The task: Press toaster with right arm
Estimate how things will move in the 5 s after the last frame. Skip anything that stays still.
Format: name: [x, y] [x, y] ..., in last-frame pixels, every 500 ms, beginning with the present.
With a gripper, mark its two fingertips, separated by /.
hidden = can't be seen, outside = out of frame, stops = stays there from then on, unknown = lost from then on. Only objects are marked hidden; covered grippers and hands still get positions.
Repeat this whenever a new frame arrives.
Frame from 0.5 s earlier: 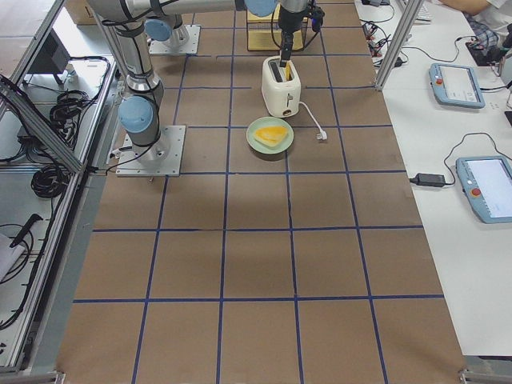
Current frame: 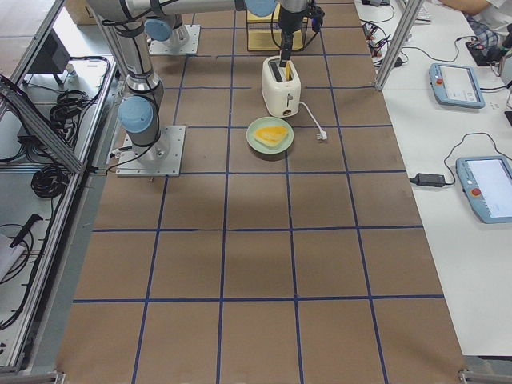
robot gripper: [283, 66]/[283, 64] [282, 67]/[282, 64] [281, 67]/[281, 65] [281, 67]/[281, 65] [282, 67]/[282, 65] [283, 67]/[283, 64] [285, 68]/[285, 66] [290, 73]/[291, 72] [296, 78]/[297, 78] [296, 86]/[298, 86] [293, 94]/[295, 94]

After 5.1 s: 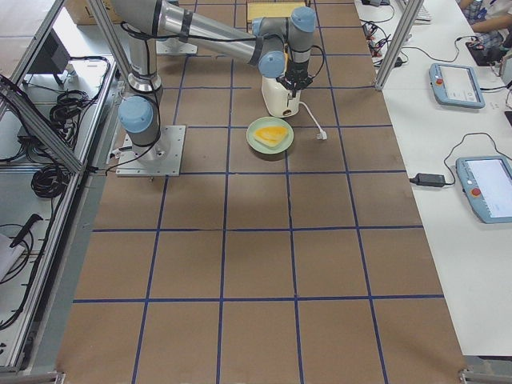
toaster lever: [290, 98] [289, 101] [289, 105] [288, 107] [288, 109] [288, 107] [289, 100] stops
robot gripper: [292, 97]/[294, 97] [290, 101]/[293, 101] [289, 105]/[291, 105] [288, 107]/[291, 107] [288, 109]/[290, 109] [290, 103]/[292, 103] [296, 86]/[297, 86] [295, 72]/[297, 72] [289, 61]/[290, 62] [286, 63]/[287, 63] [283, 67]/[283, 65]

